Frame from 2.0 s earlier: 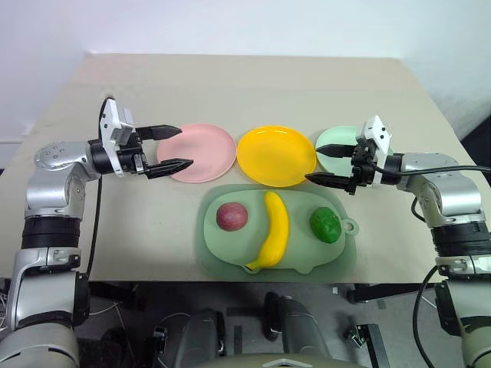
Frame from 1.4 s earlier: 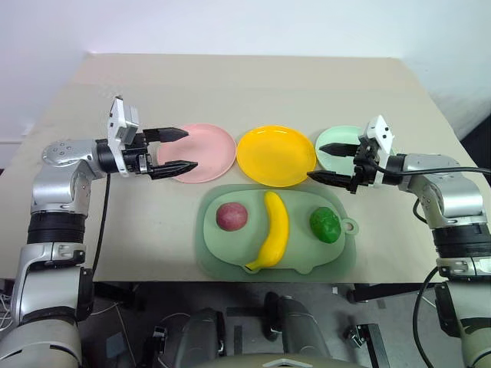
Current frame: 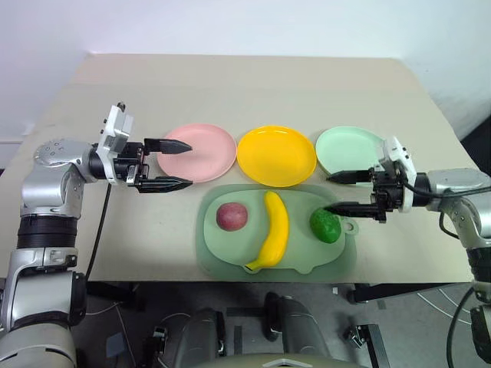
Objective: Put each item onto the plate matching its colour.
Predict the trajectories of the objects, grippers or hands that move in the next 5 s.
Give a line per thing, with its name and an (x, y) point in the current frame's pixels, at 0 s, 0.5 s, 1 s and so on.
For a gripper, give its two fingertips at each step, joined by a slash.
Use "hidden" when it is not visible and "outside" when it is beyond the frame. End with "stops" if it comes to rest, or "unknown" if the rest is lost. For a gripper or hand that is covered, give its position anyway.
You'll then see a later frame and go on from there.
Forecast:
green lime: (325, 225) (325, 225) (325, 224) (312, 169) (340, 142) (332, 150) stops
right gripper: (326, 178)/(323, 208) (315, 199)/(315, 231) (313, 205)/(315, 238) (313, 157)/(303, 182) (346, 128)/(326, 151) (333, 133)/(314, 157) (300, 164)/(286, 182) (295, 182)/(277, 194) (291, 200)/(269, 206) (284, 206)/(261, 212) (280, 212)/(260, 224)

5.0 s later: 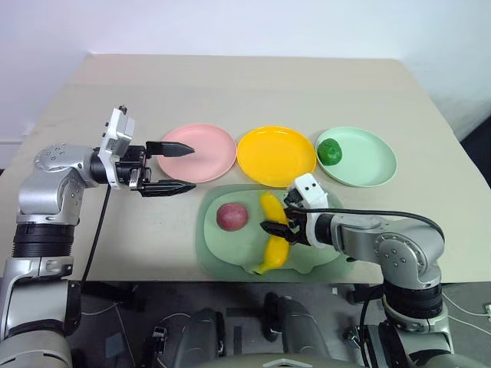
yellow banana: (277, 234) (288, 227) (286, 164) (298, 143) (292, 136) (287, 141) (291, 140) (295, 142) stops
yellow plate: (276, 156) (276, 156) (279, 134) stops
left gripper: (195, 151)/(196, 186) (193, 150)/(195, 185) (193, 150)/(194, 184) (191, 150)/(193, 184) (192, 151)/(195, 184) (193, 154)/(196, 187) (195, 153)/(198, 187) (202, 158)/(205, 191) (213, 183)/(215, 216) (223, 190)/(231, 220) (230, 191)/(238, 219)
right gripper: (280, 212)/(260, 224) (286, 203)/(269, 215) (293, 147)/(272, 153) (308, 129)/(288, 131) (308, 122)/(286, 122) (301, 128)/(279, 132) (283, 145)/(270, 159) (319, 163)/(313, 191) (337, 157)/(330, 189) (338, 149)/(331, 180) (338, 144)/(331, 176)

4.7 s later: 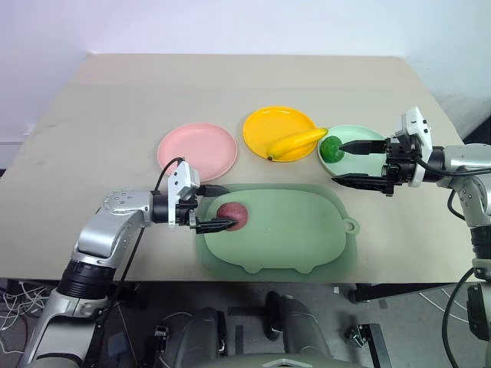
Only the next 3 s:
reddish-purple round fruit: (232, 216) (231, 211) (216, 187) (190, 154) stops
left gripper: (230, 191)/(239, 222) (231, 192)/(238, 217) (215, 173)/(225, 191) (186, 145)/(204, 157) (182, 149)/(203, 163) (189, 165)/(200, 190) (196, 182)/(197, 216)
right gripper: (338, 147)/(331, 179) (338, 142)/(330, 174) (337, 141)/(330, 173) (336, 144)/(329, 176) (336, 145)/(329, 176) (331, 145)/(324, 176) (326, 144)/(319, 175)

